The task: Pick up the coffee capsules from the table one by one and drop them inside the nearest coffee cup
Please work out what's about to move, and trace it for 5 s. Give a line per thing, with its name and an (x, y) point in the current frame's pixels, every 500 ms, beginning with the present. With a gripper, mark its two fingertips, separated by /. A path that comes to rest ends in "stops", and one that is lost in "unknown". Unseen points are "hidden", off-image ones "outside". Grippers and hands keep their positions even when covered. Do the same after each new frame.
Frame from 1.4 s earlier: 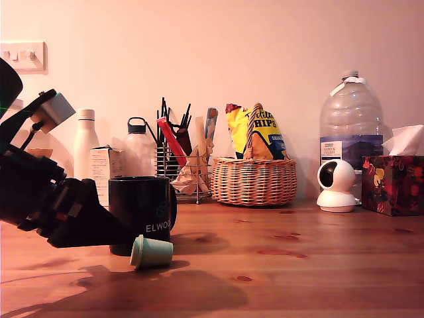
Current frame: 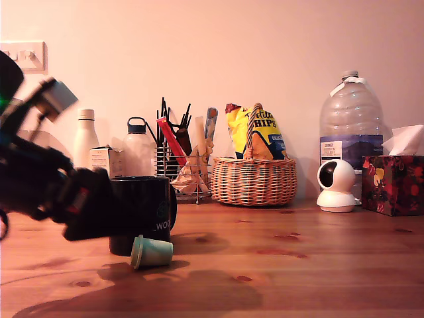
mint green coffee capsule: (151, 252) (151, 252) (152, 253) (157, 254) (166, 202) (154, 132) (128, 127) (132, 141) (136, 142) hidden hidden
gripper: (135, 223)/(154, 229) (159, 239)/(177, 247) (152, 261)/(169, 270) (156, 263)/(166, 269) (170, 213)/(179, 212) (149, 140)/(160, 136) (128, 127)/(141, 122) (131, 156)/(145, 151) (130, 164)/(145, 159) (128, 167)/(143, 161) (121, 170)/(151, 159)

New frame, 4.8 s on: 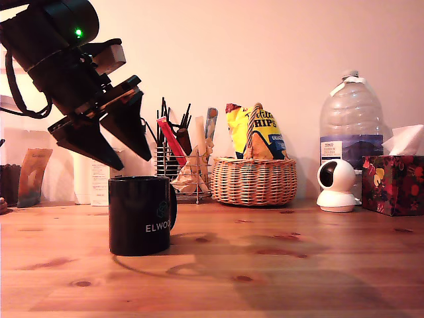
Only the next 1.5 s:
gripper: (123, 169)/(149, 159) (123, 129)/(139, 122) (76, 34)/(76, 34) (8, 57)/(9, 57)

